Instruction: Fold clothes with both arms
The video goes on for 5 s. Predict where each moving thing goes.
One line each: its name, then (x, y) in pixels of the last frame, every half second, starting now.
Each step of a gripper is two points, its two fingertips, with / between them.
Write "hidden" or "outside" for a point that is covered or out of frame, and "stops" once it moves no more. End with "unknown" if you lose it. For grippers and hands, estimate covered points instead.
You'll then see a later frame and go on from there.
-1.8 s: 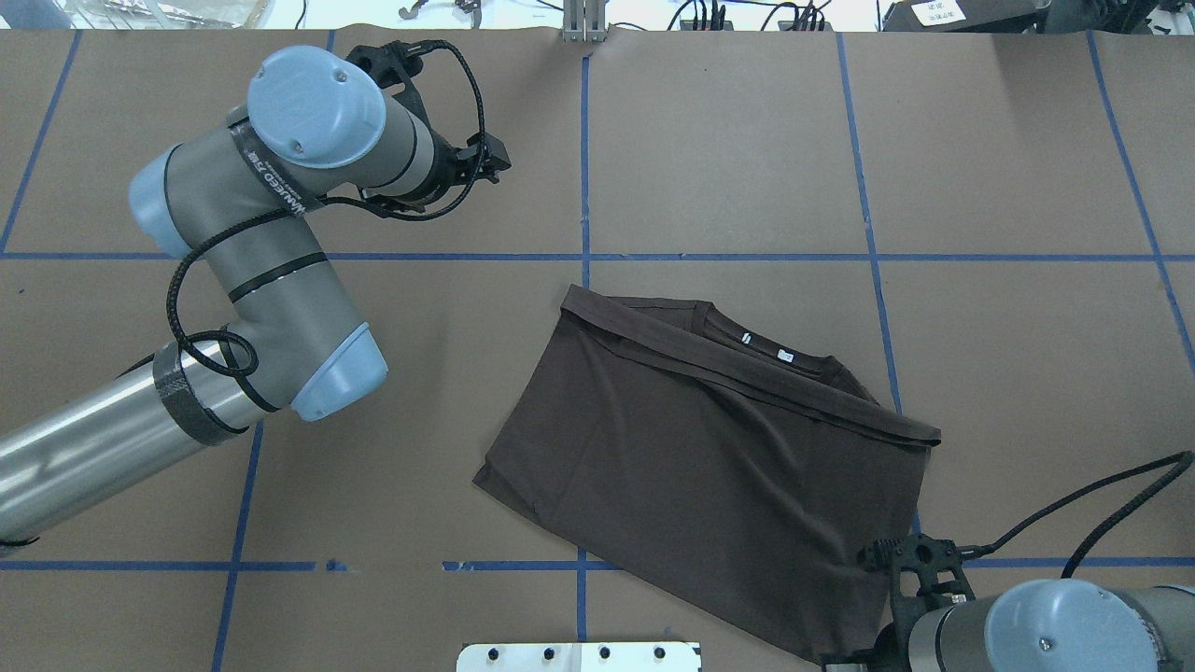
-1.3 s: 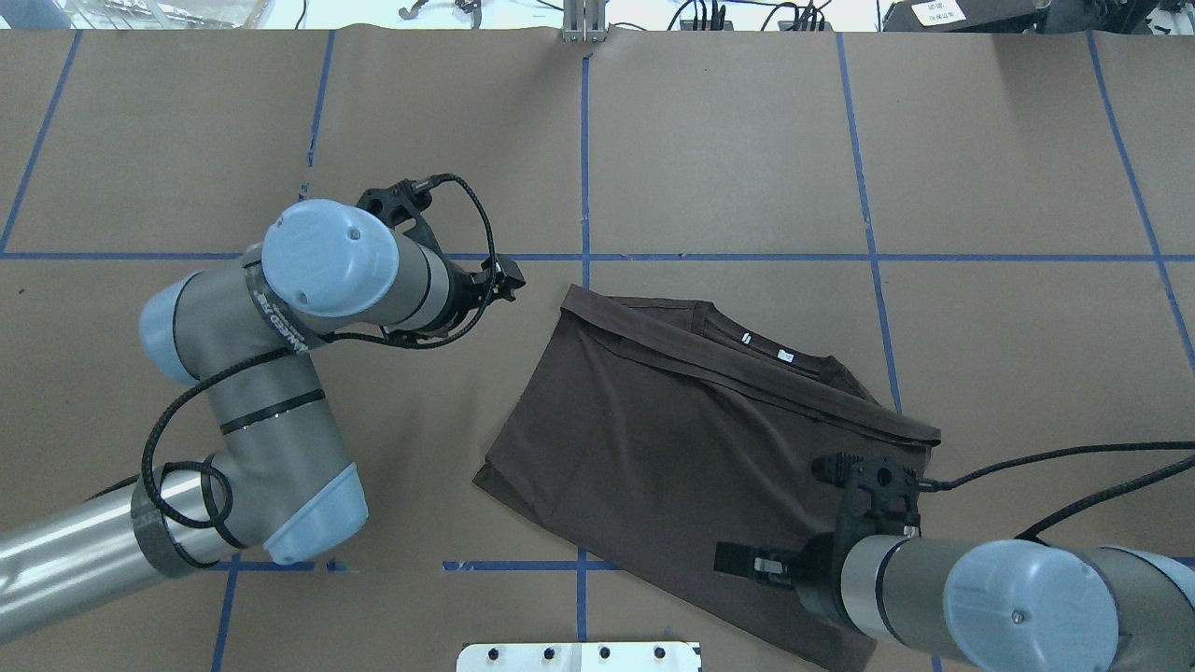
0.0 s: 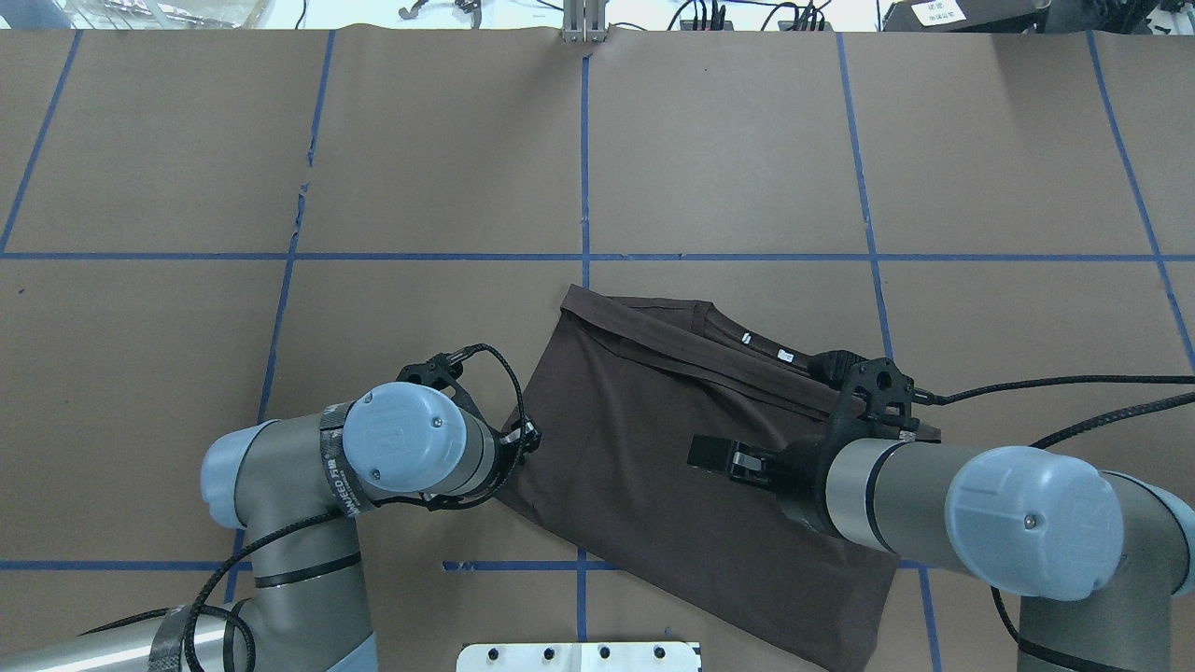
dark brown T-shirt: (710, 465) (704, 463) (667, 448) (621, 406) (595, 347) (585, 314) stops
robot's left gripper: (481, 483)/(523, 455) (497, 470)/(499, 469) (461, 397)/(462, 396) (449, 264)/(449, 264) (487, 169)/(488, 169) (498, 144)/(498, 144) (493, 139)/(494, 139) (475, 135)/(514, 116) (414, 160)/(480, 138) (403, 162)/(473, 140) (406, 164)/(475, 141)
robot's right gripper: (693, 454)/(766, 477) (698, 451)/(770, 475) (700, 450)/(772, 474) (700, 448)/(773, 472) (701, 445)/(772, 469) (700, 447)/(771, 470) (702, 448)/(773, 471) (689, 430)/(760, 451) (675, 424)/(750, 424) (668, 434)/(741, 417) (664, 461)/(735, 442)

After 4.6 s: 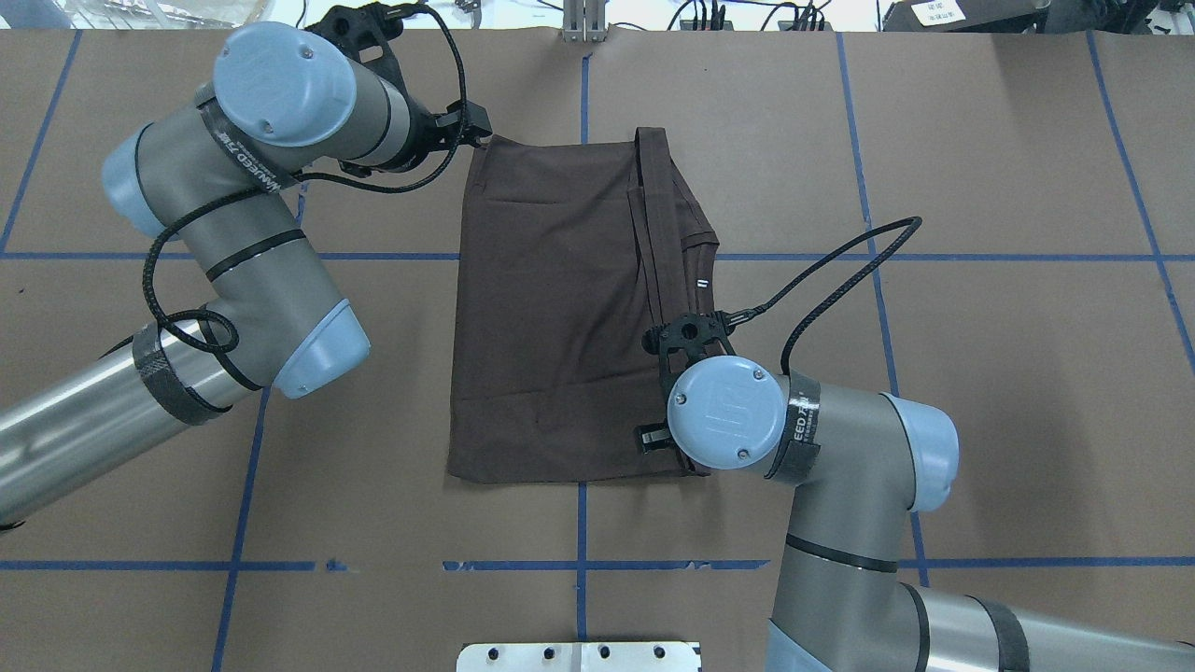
robot's right gripper: (665, 440)/(737, 422) (666, 462)/(735, 443) (677, 463)/(746, 443) (687, 458)/(755, 439) (699, 443)/(767, 425) (737, 425)/(805, 406) (745, 384)/(816, 367) (659, 295)/(727, 282) (657, 262)/(721, 251) (668, 267)/(731, 254) (731, 245)/(793, 229)

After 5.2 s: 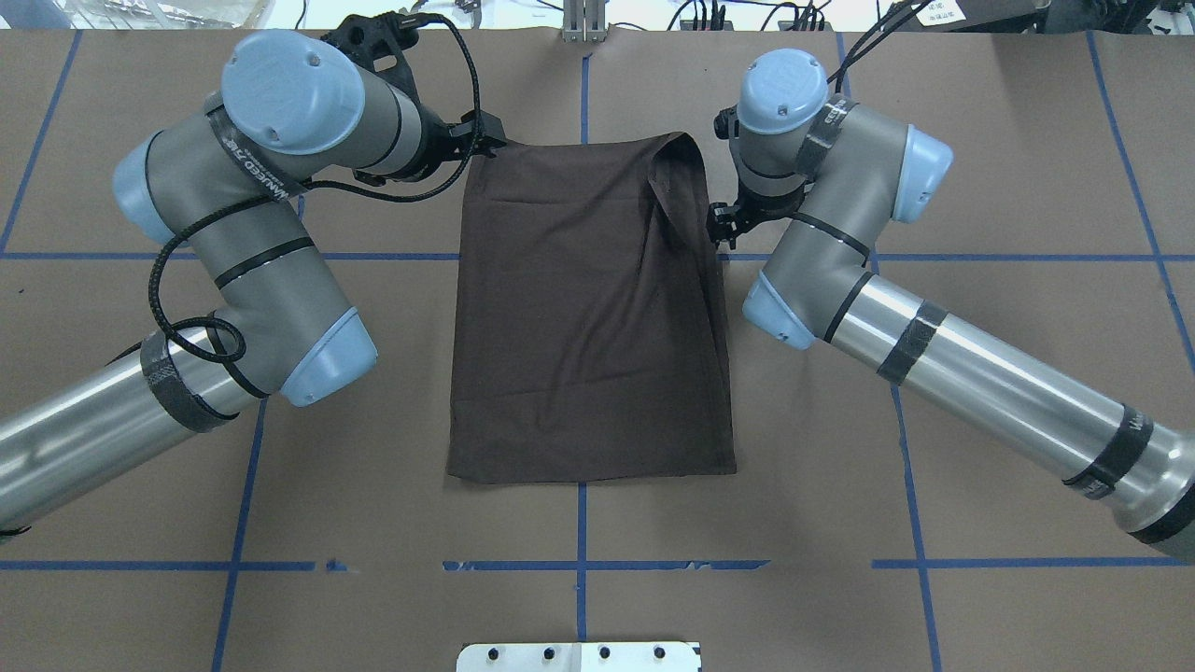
robot's left gripper: (420, 171)/(490, 149) (425, 170)/(496, 148) (417, 159)/(489, 138) (357, 149)/(433, 133) (348, 149)/(425, 133) (350, 148)/(427, 131) (352, 147)/(429, 130) (354, 149)/(431, 131) stops
robot's right gripper: (752, 233)/(814, 216) (720, 180)/(785, 169) (684, 157)/(747, 148) (646, 161)/(707, 149) (612, 167)/(673, 161) (616, 169)/(676, 164) (638, 165)/(698, 160) (663, 145)/(723, 140) (681, 145)/(740, 138) (700, 132)/(759, 121) (661, 140)/(720, 132)

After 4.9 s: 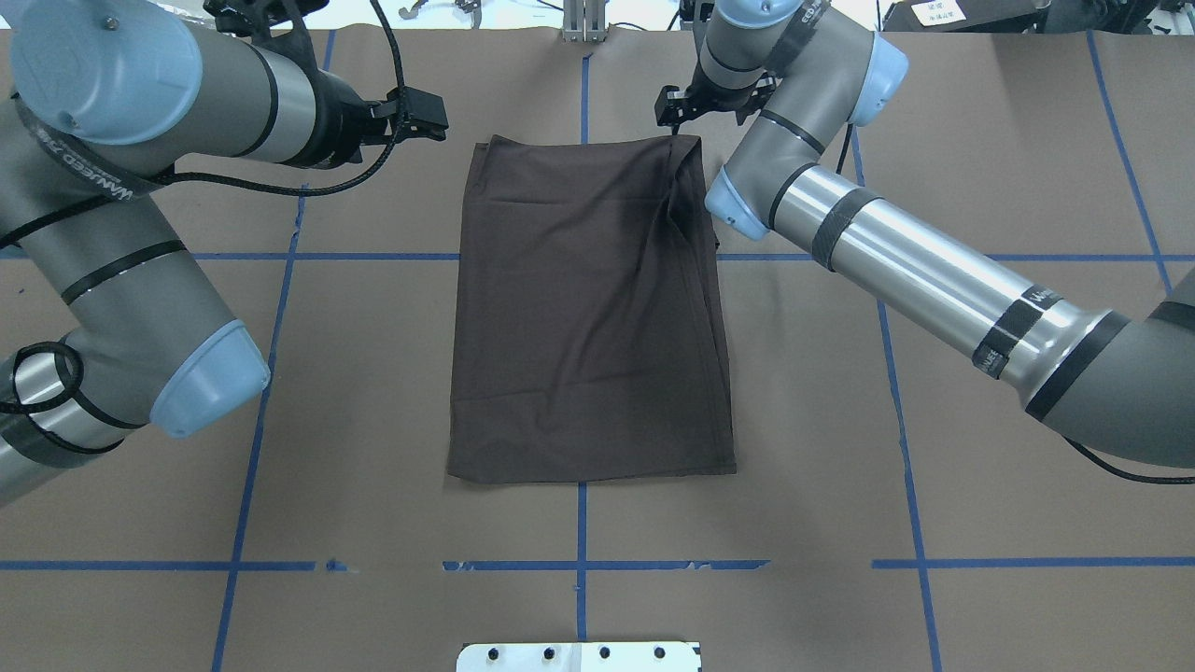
robot's left gripper: (362, 151)/(438, 130) (363, 150)/(440, 129) (365, 149)/(441, 128) (368, 147)/(445, 125) (371, 152)/(448, 130) (407, 290)/(479, 258) (440, 430)/(501, 390) (441, 469)/(494, 434) (439, 474)/(488, 442) (446, 476)/(488, 448) (469, 463)/(472, 461)
robot's right gripper: (675, 132)/(734, 124) (645, 165)/(705, 158) (669, 176)/(729, 164) (712, 183)/(771, 167) (704, 162)/(766, 147) (718, 222)/(784, 217) (757, 272)/(826, 277) (750, 282)/(819, 288) stops

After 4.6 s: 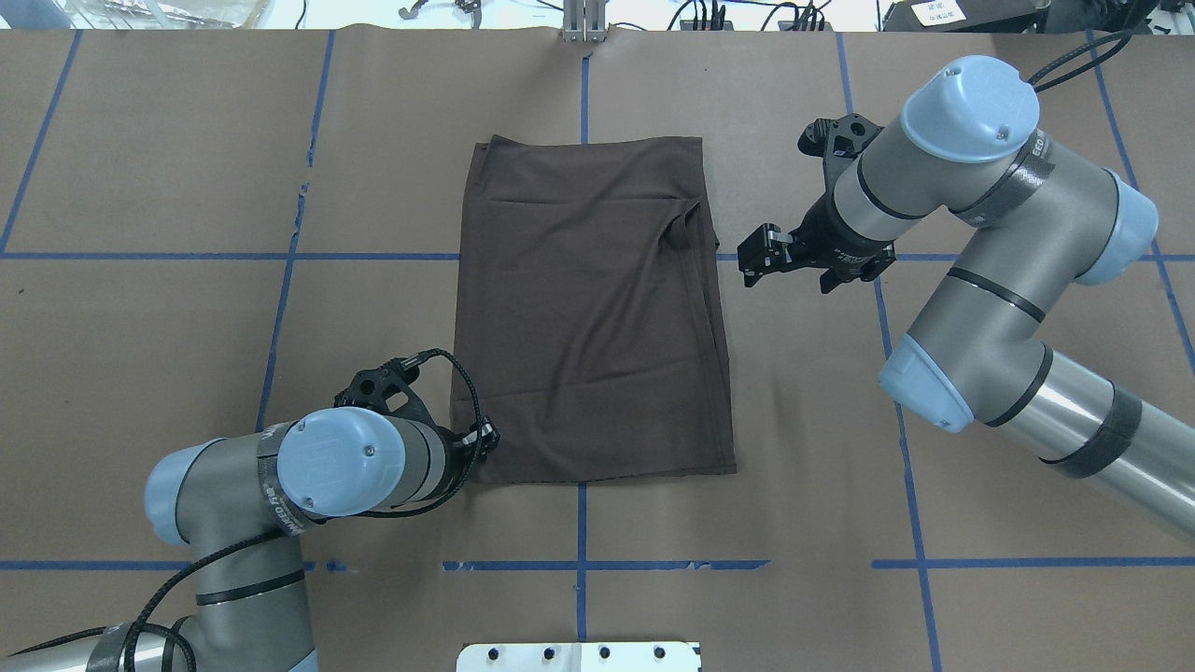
robot's left gripper: (449, 474)/(485, 450) (471, 463)/(473, 461) (480, 463)/(482, 461) (484, 463)/(486, 461) (489, 462)/(492, 461) (494, 461)/(496, 460) (497, 461)/(500, 459) stops
robot's right gripper: (749, 282)/(819, 287) (747, 281)/(817, 288) (701, 339)/(770, 358) (672, 402)/(732, 441) (676, 439)/(736, 480) (674, 454)/(734, 494) (677, 457)/(737, 497) (680, 460)/(732, 495) (678, 460)/(726, 492) (682, 465)/(703, 479) (686, 465)/(689, 468)

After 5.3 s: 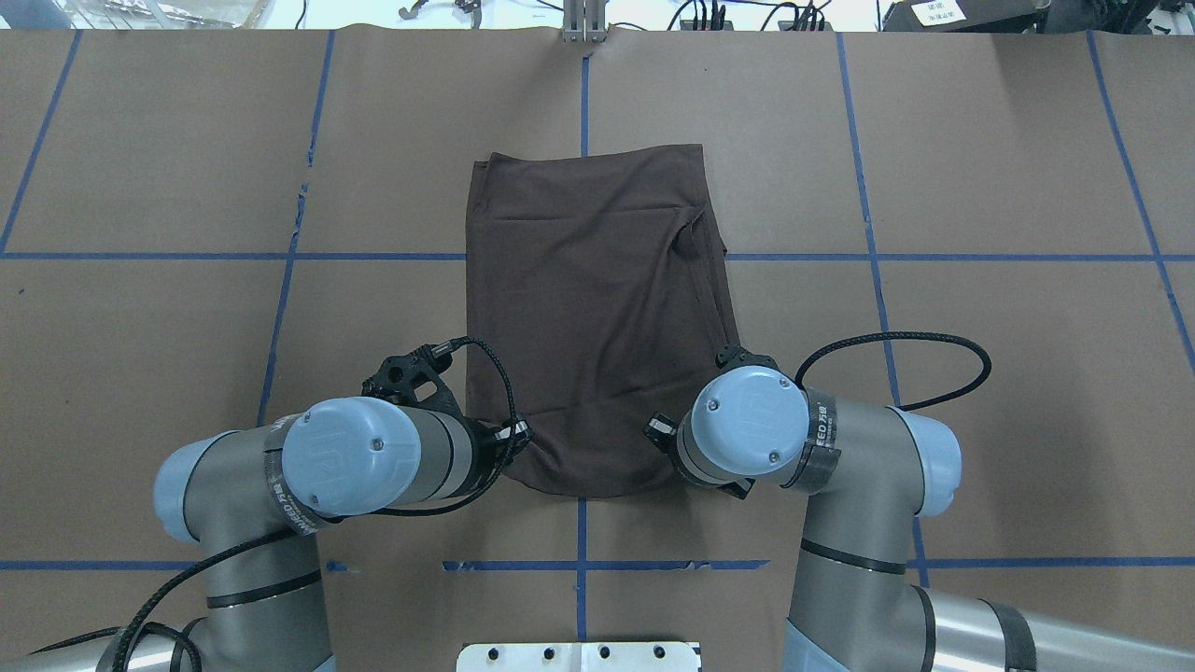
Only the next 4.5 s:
dark brown T-shirt: (597, 325) (600, 382) (596, 419) (596, 364) (594, 344) (592, 329) stops
robot's left gripper: (504, 458)/(507, 456) (514, 539)/(516, 537) (506, 569)/(509, 568) (481, 434)/(483, 432) (480, 314)/(483, 312) (472, 278)/(474, 277) (463, 262)/(466, 260) (405, 220)/(462, 194) (329, 191)/(396, 174) (28, 149)/(109, 163)
robot's right gripper: (682, 459)/(686, 461) (688, 513)/(692, 515) (689, 528)/(693, 531) (677, 393)/(681, 396) (653, 285)/(656, 288) (659, 256)/(662, 259) (639, 231)/(660, 251) (626, 179)/(678, 222) (718, 143)/(782, 175) (975, 153)/(1054, 158)

